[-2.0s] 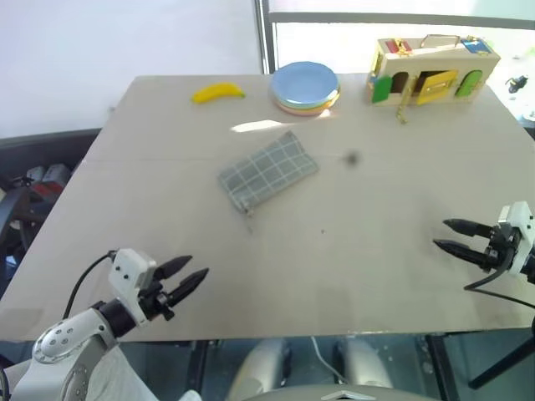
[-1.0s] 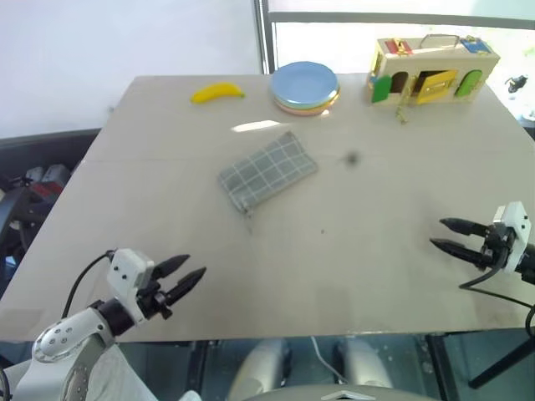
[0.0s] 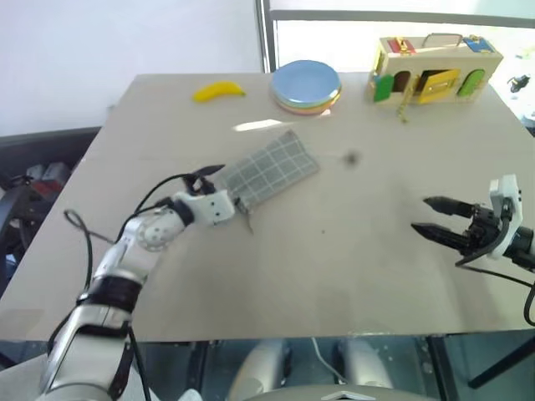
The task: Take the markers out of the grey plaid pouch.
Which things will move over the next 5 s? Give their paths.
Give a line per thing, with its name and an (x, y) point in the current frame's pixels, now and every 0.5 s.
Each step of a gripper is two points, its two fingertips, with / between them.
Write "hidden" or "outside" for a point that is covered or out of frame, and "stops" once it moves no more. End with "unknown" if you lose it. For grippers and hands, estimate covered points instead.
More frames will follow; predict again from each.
grey plaid pouch: (268, 173) (270, 173) (266, 175) (270, 170) (273, 165) (327, 165) (333, 162) (341, 169) stops
left gripper: (225, 165)/(241, 199) (257, 165)/(260, 195) (227, 185)/(231, 217) (241, 181)/(240, 199) (251, 177)/(247, 183) (293, 175)/(294, 179) (299, 172)/(302, 175) (304, 174)/(307, 177) (303, 175)/(306, 179) (307, 175)/(307, 179) (295, 177)/(297, 182)
right gripper: (423, 200)/(410, 225) (430, 200)/(414, 226) (430, 203)/(413, 227) (427, 203)/(410, 226) (425, 202)/(408, 225) (352, 169)/(329, 197) (331, 180)/(308, 207) (322, 182)/(303, 206) (314, 190)/(312, 194) (345, 176)/(342, 180) (400, 156)/(398, 160)

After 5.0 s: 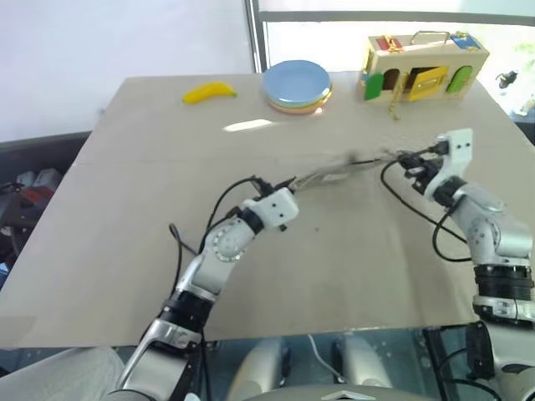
grey plaid pouch: (341, 172) (339, 175) (334, 169) (338, 172) (358, 181) (371, 198) (368, 208) (368, 207) (361, 185) (334, 166) (368, 193)
left gripper: (295, 177)/(297, 182) (296, 179)/(298, 184) (299, 180)/(301, 185) (303, 180)/(305, 185) (322, 196)/(326, 200) (337, 205)/(340, 207) (335, 211)/(338, 213) (336, 213)/(339, 216) (328, 195)/(330, 197) (315, 185)/(318, 187) (331, 206)/(334, 207)
right gripper: (400, 156)/(398, 160) (409, 154)/(403, 159) (366, 146)/(350, 160) (352, 164)/(342, 171) (351, 174)/(337, 188) (375, 180)/(381, 217) (355, 199)/(351, 211) (357, 203)/(357, 214) (370, 173)/(370, 179) (369, 158)/(368, 165) (364, 140)/(368, 174)

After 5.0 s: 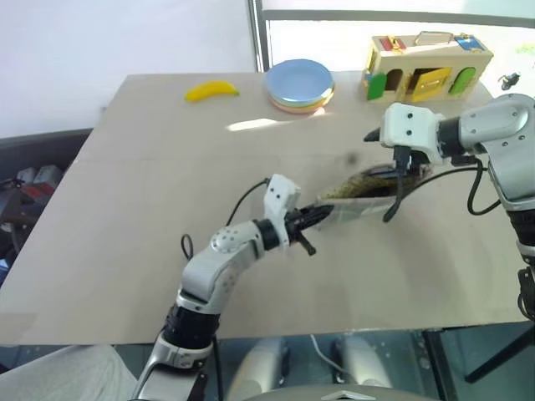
grey plaid pouch: (368, 193) (358, 190) (359, 189) (362, 193) (364, 191) (366, 185) (360, 188) (355, 188) (354, 186) (359, 183) (367, 194)
left gripper: (331, 206)/(334, 207) (330, 206)/(333, 208) (332, 203)/(335, 206) (334, 206)/(337, 208) (334, 203)/(337, 206) (339, 196)/(341, 199) (339, 194)/(342, 196) (337, 187)/(339, 190) (336, 193)/(339, 196) (338, 198)/(341, 201) (337, 202)/(340, 205)
right gripper: (364, 140)/(368, 174) (372, 170)/(372, 175) (351, 183)/(348, 194) (347, 191)/(345, 201) (351, 190)/(351, 200) (358, 182)/(356, 191) (349, 183)/(346, 190) (347, 182)/(346, 189) (349, 189)/(348, 196) (360, 193)/(358, 197) (356, 195)/(352, 201)

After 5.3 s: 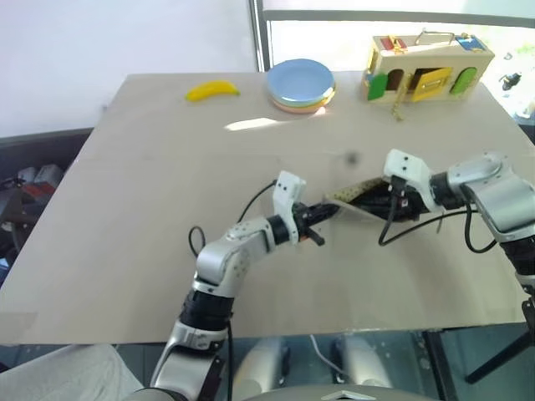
grey plaid pouch: (372, 200) (374, 203) (374, 204) (374, 203) (370, 196) (354, 184) (344, 181) (349, 183) (358, 187) (368, 198) (369, 214)
green highlighter marker: hidden (379, 209) (381, 208) (381, 205) (379, 188) (411, 181) (438, 211) (443, 218) stops
left gripper: (337, 205)/(340, 207) (339, 207)/(342, 209) (341, 206)/(344, 209) (341, 204)/(343, 207) (338, 202)/(341, 204) (320, 194)/(324, 196) (310, 193)/(313, 196) (316, 196)/(319, 199) (326, 199)/(329, 202) (337, 208)/(340, 211) (339, 216)/(343, 219)
right gripper: (354, 197)/(349, 203) (361, 197)/(357, 207) (369, 198)/(370, 209) (369, 194)/(369, 207) (369, 178)/(365, 192) (405, 168)/(392, 185) (433, 195)/(419, 217) (406, 196)/(394, 214) (367, 189)/(356, 200) (353, 195)/(348, 204) (364, 209)/(359, 217)

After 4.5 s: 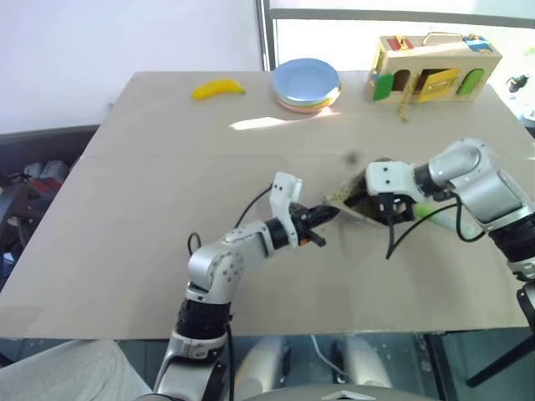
grey plaid pouch: (368, 198) (369, 214) (365, 214) (356, 201) (358, 187) (365, 177) (366, 180) (342, 166) (319, 161) (296, 168) (291, 179)
black marker with red cap: hidden hidden hidden hidden (358, 199) (366, 203) (368, 214) (364, 235) (385, 237) (406, 232) (404, 238)
left gripper: (337, 208)/(340, 211) (339, 216)/(343, 219) (337, 217)/(339, 220) (327, 208)/(330, 210) (323, 193)/(326, 196) (324, 186)/(327, 189) (321, 187)/(324, 190) (312, 181)/(315, 184) (290, 178)/(294, 181) (253, 183)/(261, 188) (219, 194)/(237, 204)
right gripper: (353, 195)/(348, 204) (364, 209)/(359, 217) (359, 210)/(358, 218) (349, 202)/(346, 208) (349, 195)/(347, 200) (365, 198)/(364, 206) (373, 211)/(371, 223) (369, 231)/(369, 245) (391, 233)/(391, 247) (422, 234)/(417, 248) (437, 252)/(426, 272)

